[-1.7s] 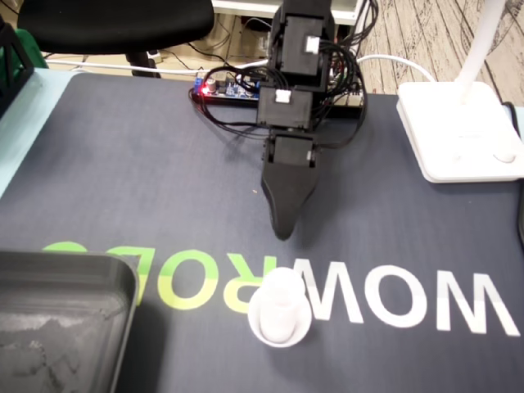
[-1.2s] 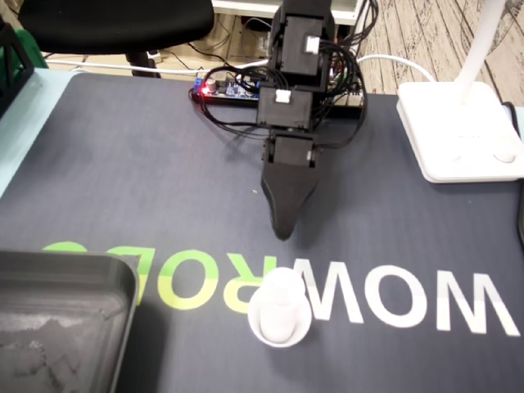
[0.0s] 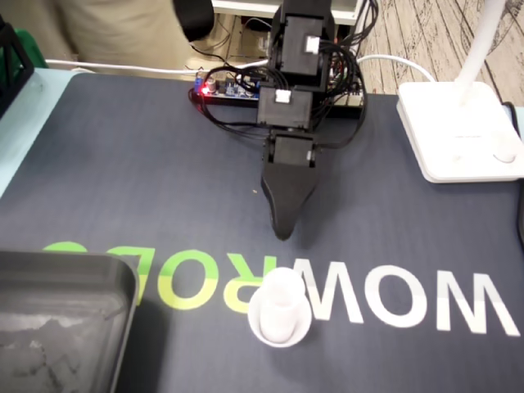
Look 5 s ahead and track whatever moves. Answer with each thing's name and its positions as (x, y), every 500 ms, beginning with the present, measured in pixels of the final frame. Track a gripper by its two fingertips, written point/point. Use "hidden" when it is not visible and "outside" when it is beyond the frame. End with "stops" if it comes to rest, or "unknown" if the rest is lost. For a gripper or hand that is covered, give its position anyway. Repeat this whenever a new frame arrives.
black robot gripper: (282, 237)/(283, 238) (282, 237)/(283, 238) (282, 237)/(283, 238) (282, 237)/(283, 238) (282, 237)/(283, 238) (282, 237)/(283, 238) (278, 237)/(285, 238) (265, 236)/(289, 239) (253, 235)/(292, 239) (246, 235)/(304, 240) (247, 236)/(328, 242)

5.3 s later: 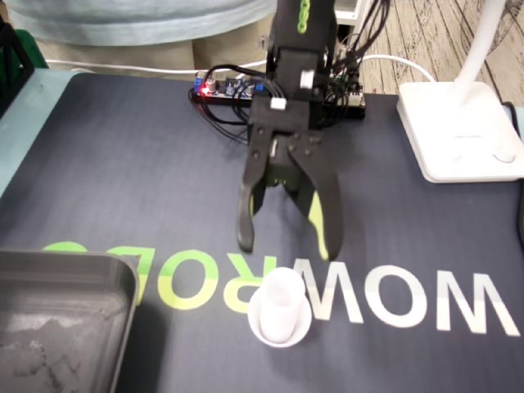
tall white plastic tube: (281, 305) (281, 305) (281, 305) (281, 305) (281, 305) (281, 305) (275, 304) (268, 304) (270, 305) (271, 282) (141, 296)
black robot gripper: (248, 251)/(328, 260) (246, 277)/(327, 284) (243, 305)/(325, 313) (245, 325)/(325, 332) (252, 340)/(327, 344) (248, 340)/(312, 347) (246, 342)/(297, 350) (246, 344)/(281, 352) (250, 348)/(284, 355) (247, 325)/(292, 332) (88, 341)/(111, 352)

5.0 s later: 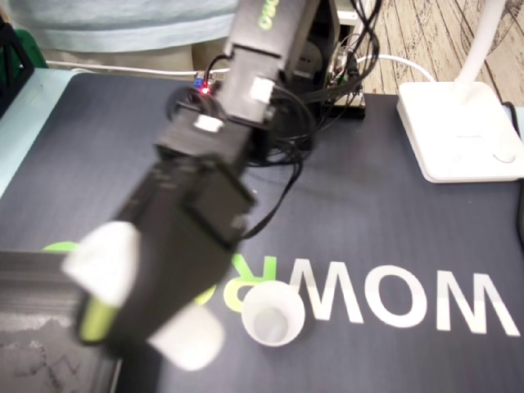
tall white plastic tube: (141, 296) (12, 323) hidden hidden hidden hidden (224, 234) (264, 272) (287, 298) (286, 310) (285, 315)
black robot gripper: (88, 341)/(111, 352) outside outside outside outside outside (182, 288)/(223, 288) (231, 327)/(270, 331) (260, 352)/(300, 358) (260, 353)/(303, 360) (260, 353)/(306, 360)

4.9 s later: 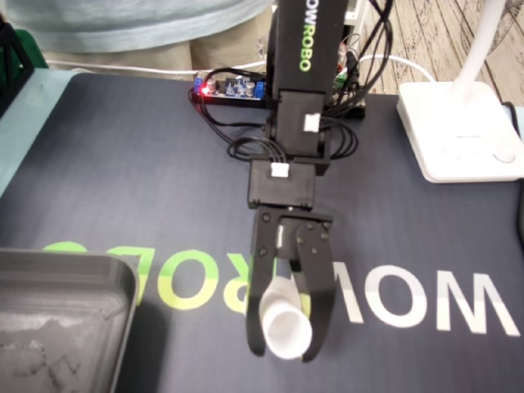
tall white plastic tube: (285, 318) (283, 303) (275, 303) stops
black robot gripper: (260, 355)/(305, 361) (260, 349)/(309, 355) (271, 296)/(343, 305) (282, 233)/(349, 214) (281, 240)/(299, 241) (286, 238)/(297, 243) (282, 236)/(289, 240) (276, 236)/(277, 238) stops

